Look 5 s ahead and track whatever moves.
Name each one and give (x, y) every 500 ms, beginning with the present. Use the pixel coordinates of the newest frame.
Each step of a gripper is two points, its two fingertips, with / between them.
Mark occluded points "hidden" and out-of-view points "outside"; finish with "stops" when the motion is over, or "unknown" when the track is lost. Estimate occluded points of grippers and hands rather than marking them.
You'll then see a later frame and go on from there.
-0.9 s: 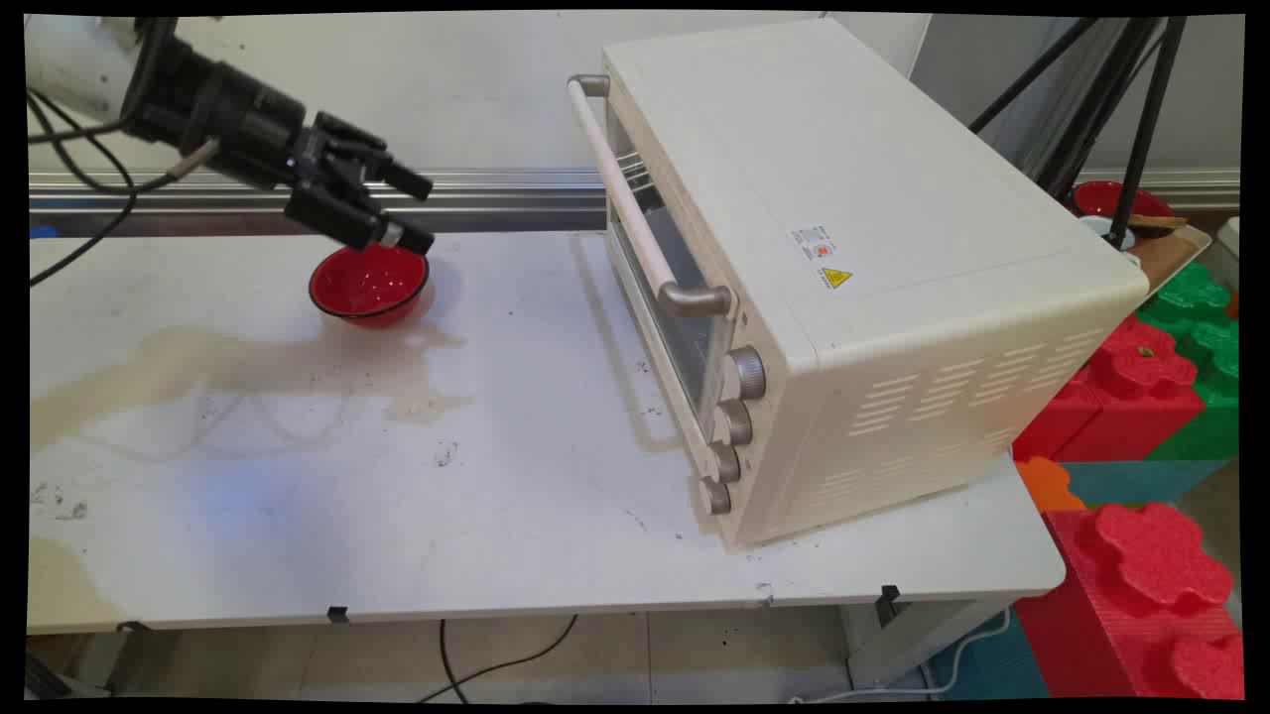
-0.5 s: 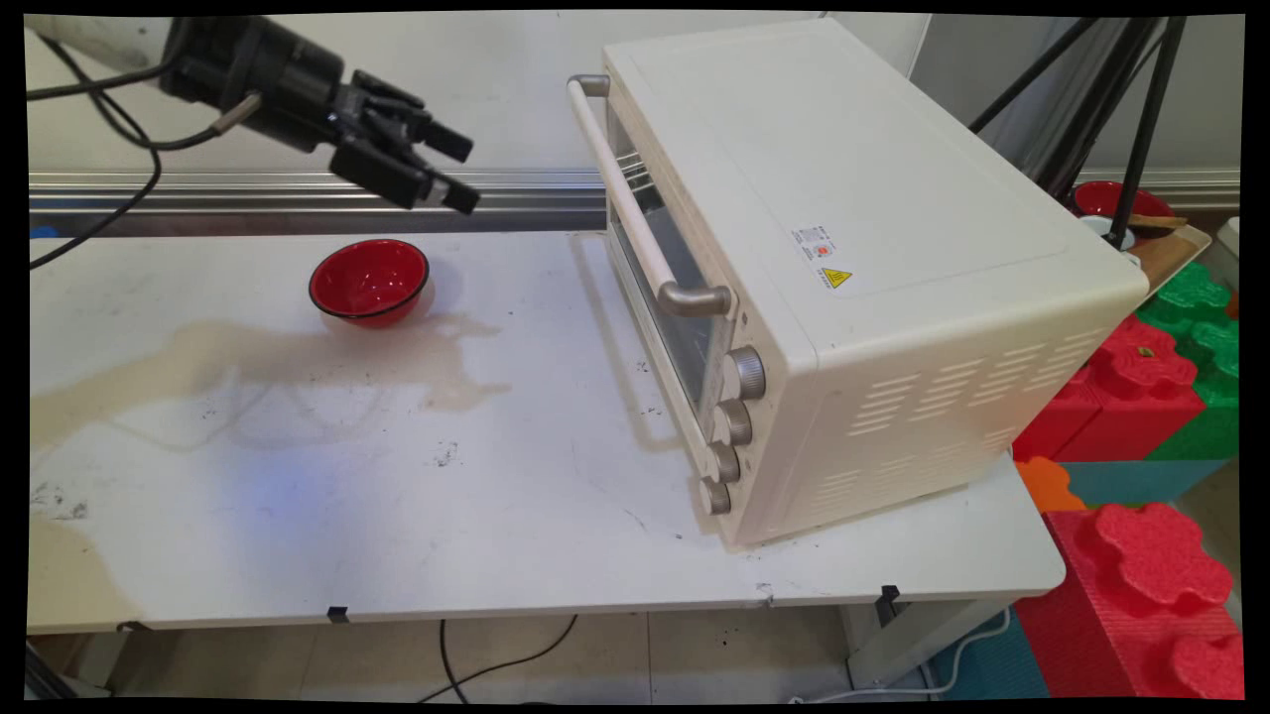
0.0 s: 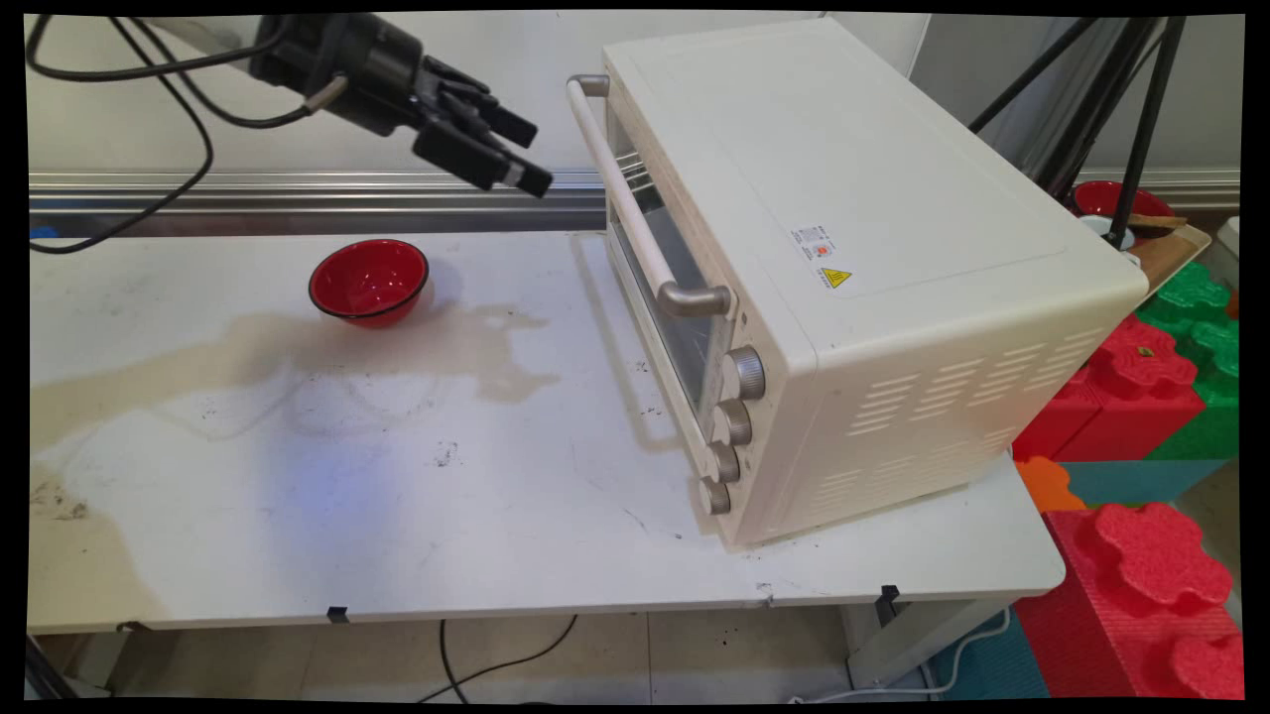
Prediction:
toaster oven glass door with handle: (653, 254) (653, 254) (653, 254) (653, 254) (653, 254) (652, 254) (640, 259) (615, 269) (591, 284) (571, 300) (558, 313)
black robot gripper: (548, 186)/(532, 135) (599, 178)/(579, 131) (630, 175)/(612, 134) (640, 160)/(632, 146) (647, 167)/(639, 155) (648, 184)/(640, 170) (629, 201)/(623, 187) (580, 221)/(574, 207) (534, 260)/(528, 246) (503, 304)/(498, 290) (482, 343)/(478, 327)

